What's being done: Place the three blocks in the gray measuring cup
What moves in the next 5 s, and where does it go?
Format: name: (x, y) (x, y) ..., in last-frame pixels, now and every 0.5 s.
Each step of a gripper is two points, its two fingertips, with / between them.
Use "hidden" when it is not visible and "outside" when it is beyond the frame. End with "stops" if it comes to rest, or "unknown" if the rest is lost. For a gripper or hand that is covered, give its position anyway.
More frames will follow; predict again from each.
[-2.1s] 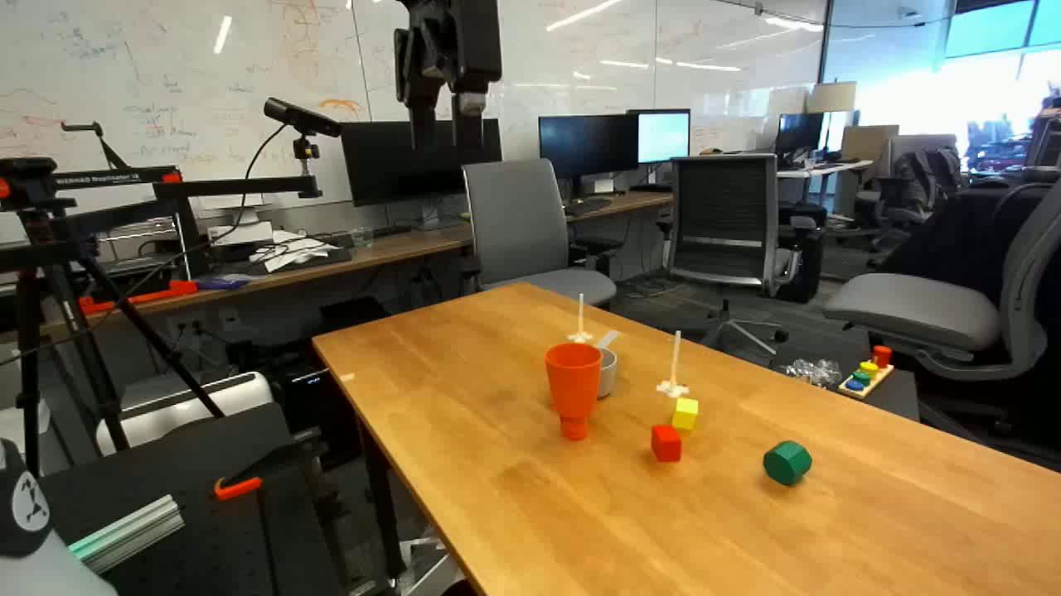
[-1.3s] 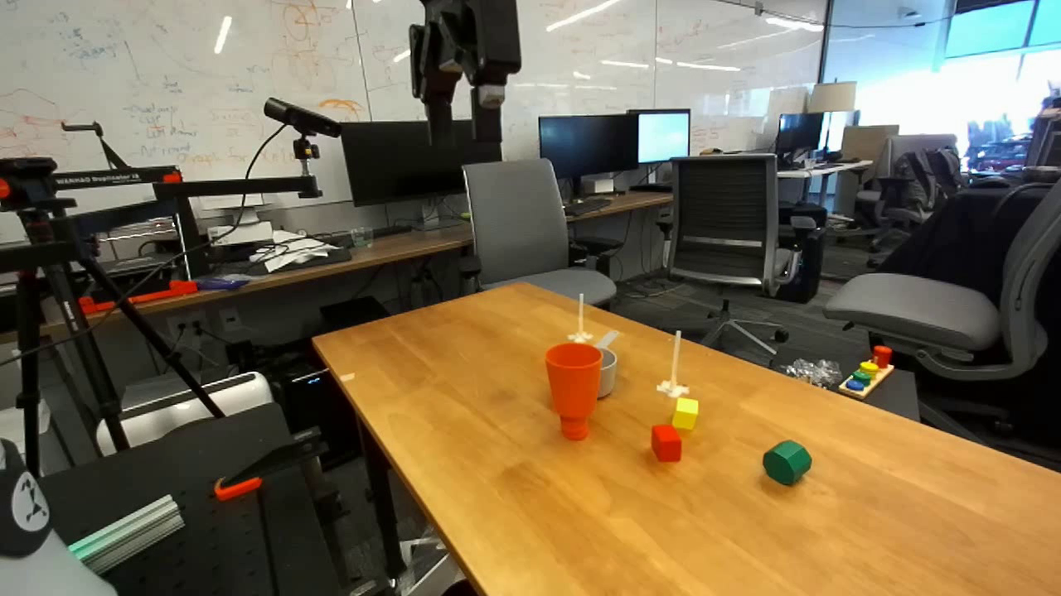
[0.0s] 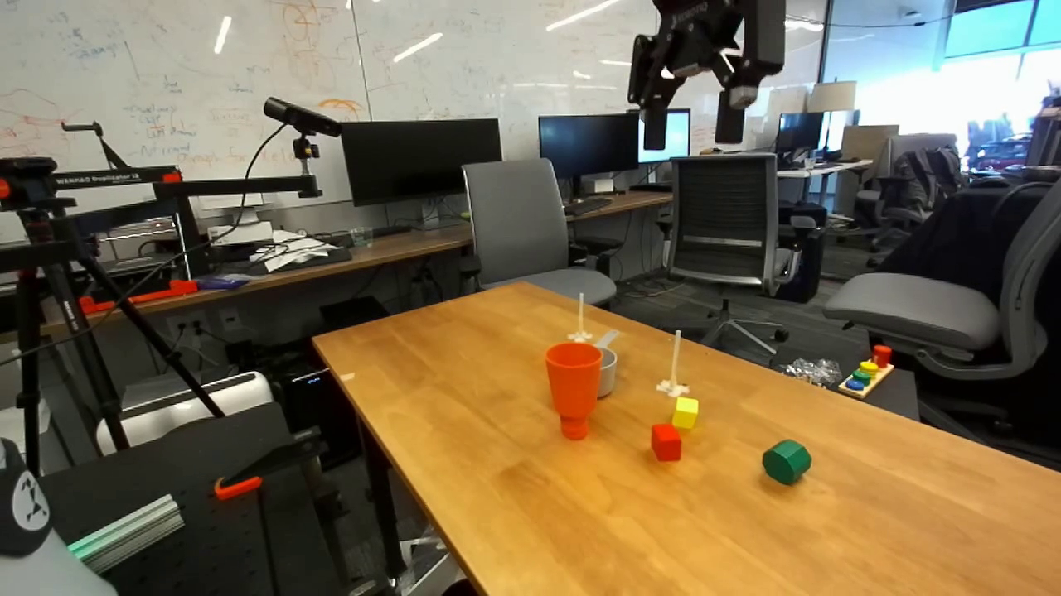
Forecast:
gripper: (732, 146)/(660, 154) (722, 282)/(669, 264) (775, 326)/(728, 311) (805, 366)/(763, 349) (774, 356)/(738, 337) (764, 415)/(719, 391) (820, 442)/(749, 426) (825, 432)/(763, 406) (813, 461)/(759, 427) (814, 478)/(760, 443) (814, 473)/(762, 438)

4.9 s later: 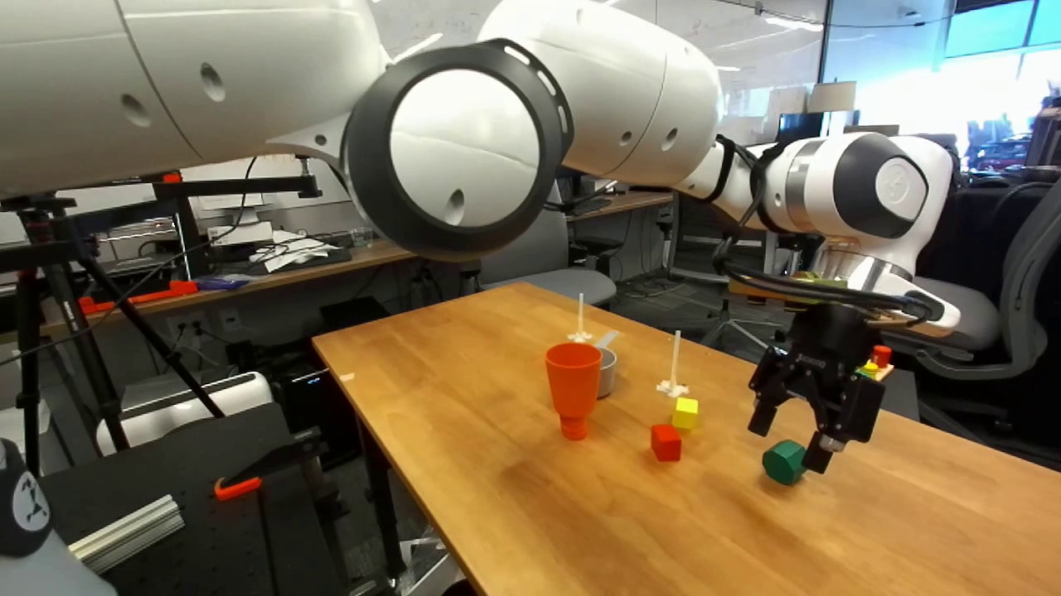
gripper: (813, 473)/(760, 439) (805, 465)/(756, 431) (799, 490)/(748, 457) (821, 501)/(764, 470) (818, 492)/(766, 463) (778, 474)/(734, 445) (774, 464)/(730, 436) (861, 462)/(783, 449) (893, 442)/(805, 433) (848, 454)/(774, 425) (858, 499)/(780, 462)

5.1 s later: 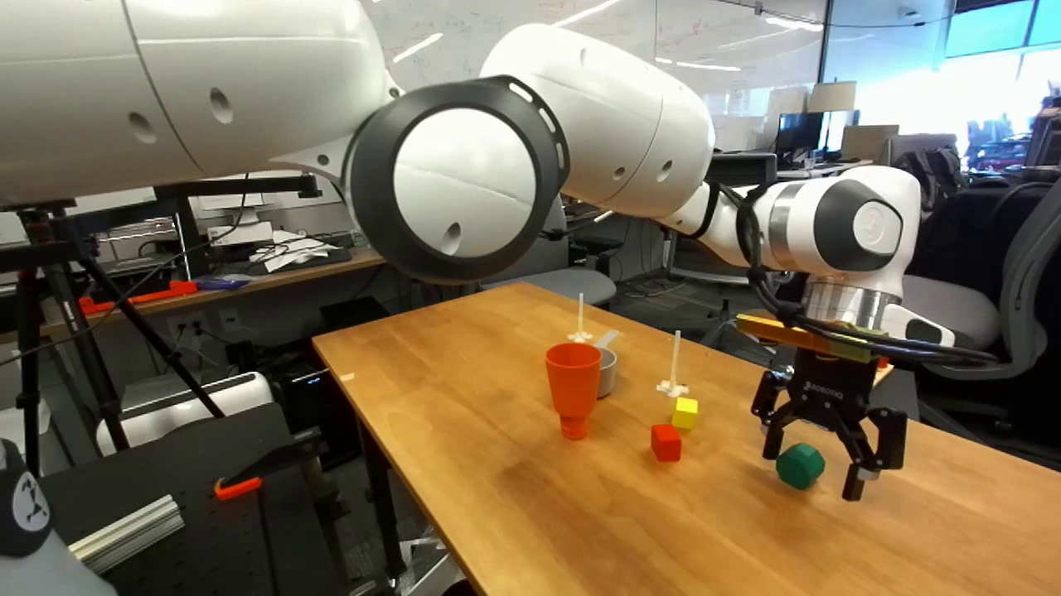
green block: (801, 465) (800, 465) (796, 462) (807, 415) (773, 357) (707, 332) (668, 324) (645, 325) (623, 333) (616, 333) (613, 334)
gripper: (852, 502)/(776, 464) (814, 495)/(765, 470) (809, 491)/(775, 475) (825, 443)/(791, 432) (794, 372)/(764, 367) (719, 348)/(696, 346) (681, 339)/(661, 338) (656, 341)/(637, 339) (634, 348)/(616, 346) (625, 346)/(607, 345) (620, 347)/(602, 346)

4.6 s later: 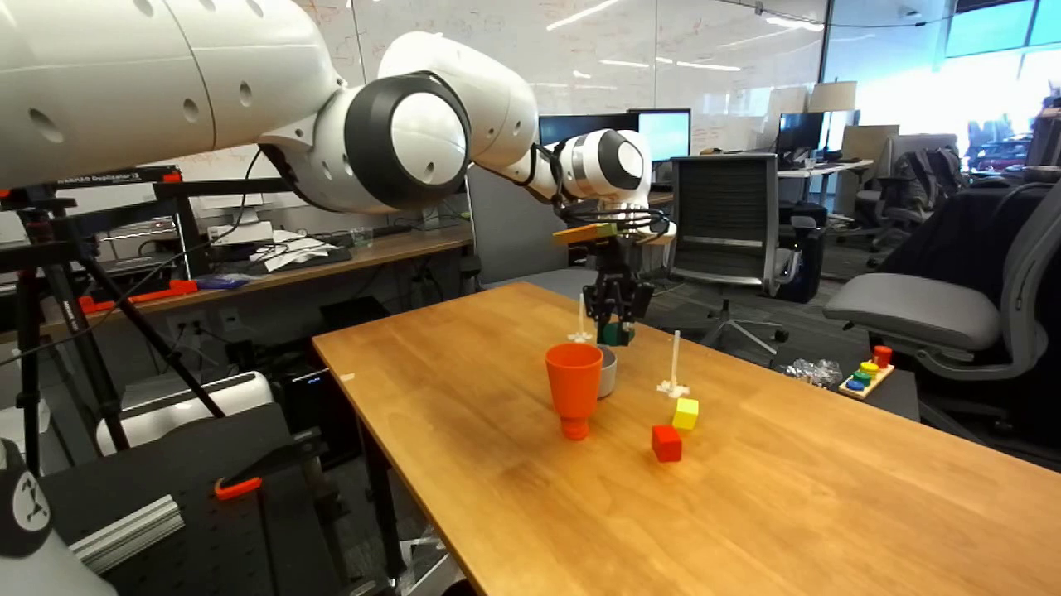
gray measuring cup: (595, 369) (595, 369) (595, 369) (595, 369) (597, 364) (599, 360) (608, 357) stops
gripper: (623, 346)/(605, 345) (619, 347)/(601, 346) (618, 347)/(600, 346) (616, 352)/(598, 350) (604, 372)/(587, 370) (606, 367)/(586, 366) (621, 359)/(607, 360) (626, 356)/(612, 357) (627, 356)/(613, 357) (623, 360)/(609, 360) (621, 363)/(606, 364)

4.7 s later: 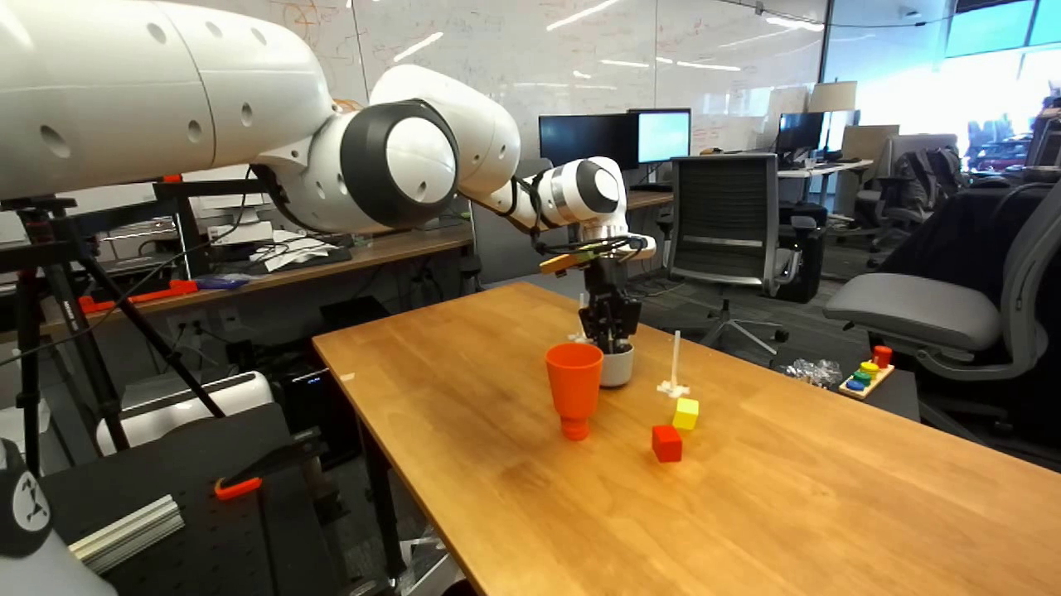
gray measuring cup: (610, 363) (613, 360) (616, 357) (621, 354) (631, 349) (638, 345) (641, 339) stops
gripper: (621, 362)/(607, 363) (623, 362)/(604, 364) (625, 361)/(603, 363) (635, 357)/(617, 359) (644, 353)/(629, 354) (652, 347)/(637, 346) (655, 338)/(640, 338) (656, 330)/(641, 329) (656, 329)/(641, 328) stops

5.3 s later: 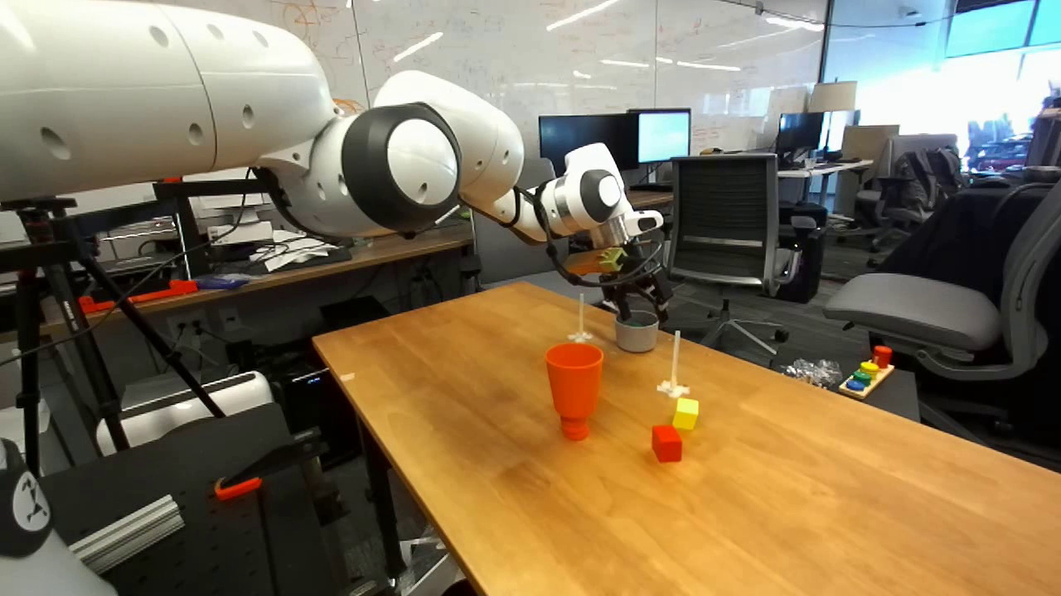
gripper: (664, 320)/(630, 319) (666, 309)/(632, 309) (672, 295)/(641, 293) (675, 297)/(645, 295) (670, 287)/(640, 285) (710, 237)/(677, 240) (722, 279)/(689, 279) (703, 322)/(672, 318) (703, 320)/(672, 317) (703, 321)/(672, 317) (692, 330)/(661, 327)

